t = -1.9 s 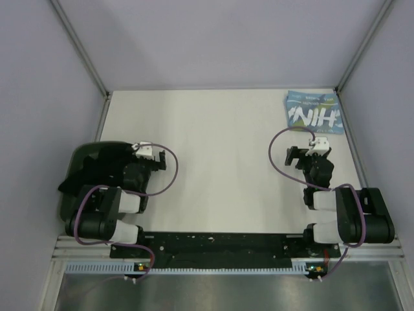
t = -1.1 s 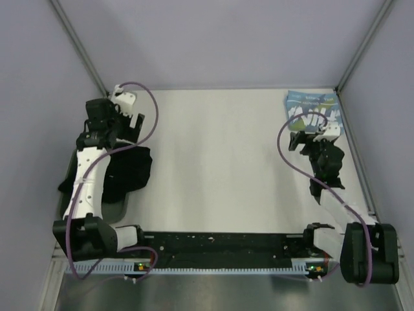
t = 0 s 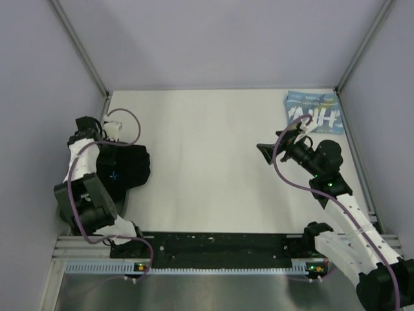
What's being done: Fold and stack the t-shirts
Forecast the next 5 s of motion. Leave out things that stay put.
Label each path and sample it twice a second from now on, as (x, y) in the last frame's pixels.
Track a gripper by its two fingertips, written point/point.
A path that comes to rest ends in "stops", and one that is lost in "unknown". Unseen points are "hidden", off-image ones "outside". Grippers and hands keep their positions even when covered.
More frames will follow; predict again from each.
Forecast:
black t-shirt: (114, 172) (108, 159) (132, 137) (183, 130) (223, 143) (230, 152) (231, 154) (231, 154) (223, 149) (202, 136) (204, 130)
robot's left gripper: (114, 163)/(114, 163) (101, 125)/(101, 125) (139, 86)/(139, 86) (188, 68)/(188, 68) (227, 98)/(227, 98) (229, 94)/(246, 107) (202, 85)/(220, 98) (166, 102)/(185, 111) (135, 105)/(156, 111) (119, 104)/(141, 108) (118, 102)/(140, 105)
robot's right gripper: (258, 143)/(276, 132) (253, 137)/(270, 124) (243, 120)/(258, 105) (241, 113)/(257, 100) (252, 131)/(273, 123) (248, 170)/(266, 167) (233, 183)/(247, 180) (230, 182)/(231, 182) (196, 142)/(196, 142) (165, 76)/(165, 75) (216, 67)/(216, 66)

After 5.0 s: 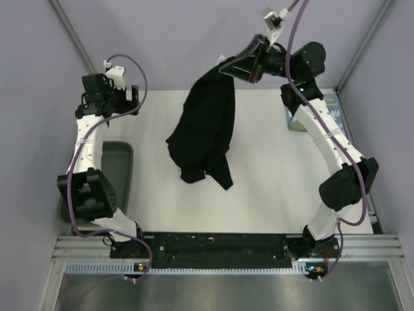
black t-shirt: (204, 130) (233, 154) (237, 155) (237, 155) (235, 154) (217, 144) (204, 141) (213, 147) stops
robot's left gripper: (119, 102)/(140, 106) (180, 133)/(193, 146) (188, 158)/(198, 174) (192, 170)/(192, 171) (191, 169)/(191, 169) (169, 130)/(169, 130) (145, 86)/(145, 86) (157, 92)/(173, 106) (162, 116)/(171, 135) (159, 139)/(158, 158) (154, 138)/(149, 155)
robot's right gripper: (217, 68)/(217, 67) (272, 121)/(272, 121) (296, 117)/(313, 121) (251, 146)/(269, 144) (245, 166)/(251, 165) (250, 157)/(251, 157) (270, 126)/(271, 126) (272, 137)/(273, 137) (271, 139)/(271, 139) stops

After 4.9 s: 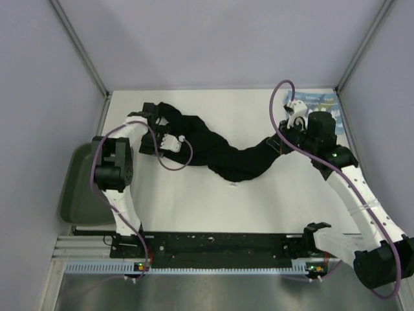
black t-shirt: (213, 146) (214, 145) (225, 144) (242, 138) (247, 158) (238, 175) (222, 133) (222, 74) (235, 57) (229, 115) (224, 137)
robot's left gripper: (154, 137)/(149, 154) (153, 145)/(153, 145) (153, 126)/(153, 126) (142, 111)/(142, 111) (119, 111)/(119, 111) (114, 108)/(114, 108) (126, 76)/(126, 76) (108, 16)/(108, 16) (110, 16)/(110, 16) (135, 131)/(135, 131) (137, 172)/(137, 172)
robot's right gripper: (268, 140)/(269, 140) (270, 139)/(271, 139) (285, 129)/(285, 129) (305, 109)/(306, 108) (352, 113)/(353, 112) (355, 102)/(356, 102) (310, 58)/(311, 58) outside (335, 10)/(336, 10) (295, 140)/(296, 140) (286, 181)/(287, 181)

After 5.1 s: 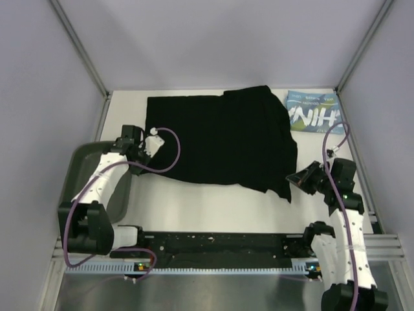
black t-shirt: (223, 139) (221, 131) (221, 127) (221, 126) (221, 125) (221, 125) (221, 125) (221, 125) (221, 125) (221, 127) (223, 137)
robot's left gripper: (137, 171)/(137, 171) (141, 147)/(141, 147) (142, 132)/(142, 132) (143, 133)/(143, 133) (130, 108)/(145, 120) (146, 125)/(155, 138) (152, 147)/(156, 159) (153, 151)/(153, 151) (153, 151)/(153, 151) (152, 151)/(152, 151) (149, 159)/(149, 159)
robot's right gripper: (288, 177)/(288, 178) (286, 145)/(286, 145) (281, 121)/(282, 122) (278, 117)/(278, 117) (279, 106)/(289, 110) (287, 131)/(298, 134) (288, 150)/(298, 154) (294, 151)/(297, 152) (292, 149)/(299, 152) (290, 158)/(291, 158) (303, 162)/(304, 162)

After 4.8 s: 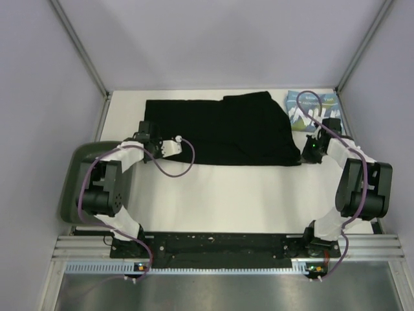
black t-shirt: (222, 132) (224, 147) (226, 164) (226, 168) (226, 168) (226, 168) (226, 168) (226, 168) (225, 168) (226, 174) (227, 180)
robot's left gripper: (149, 155)/(149, 155) (151, 177)/(151, 177) (151, 198)/(151, 198) (150, 188)/(147, 203) (146, 140)/(153, 148) (140, 125)/(151, 129) (141, 134)/(152, 138) (148, 139)/(148, 139) (144, 137)/(144, 137) (142, 157)/(142, 157) (141, 164)/(141, 164)
robot's right gripper: (300, 161)/(300, 161) (312, 177)/(312, 177) (317, 195)/(318, 195) (314, 194)/(329, 191) (294, 119)/(307, 118) (274, 108)/(284, 110) (264, 119)/(271, 121) (264, 122)/(264, 122) (272, 124)/(272, 124) (279, 154)/(280, 154) (280, 170)/(287, 170)

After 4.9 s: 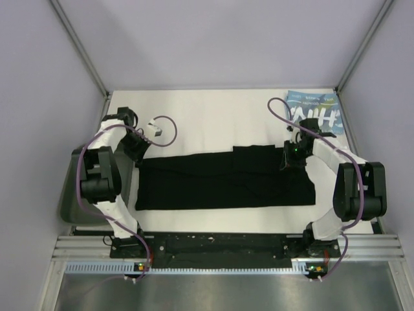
robot's left gripper: (141, 164)/(141, 164) (141, 164)/(141, 164) (141, 164)/(141, 164) (142, 159)/(142, 159) (145, 160)/(145, 160) (145, 160)/(145, 160) (145, 160)/(145, 160) (145, 160)/(145, 160) (145, 160)/(145, 160) (145, 155)/(145, 155) (145, 155)/(145, 155)
robot's right gripper: (281, 169)/(285, 169) (280, 163)/(287, 164) (284, 166)/(284, 166) (290, 167)/(291, 167) (285, 179)/(292, 180) (285, 164)/(291, 164) (286, 165)/(287, 165) (285, 169)/(288, 169) (286, 169)/(287, 169) (287, 171)/(291, 172) (286, 172)/(287, 172)

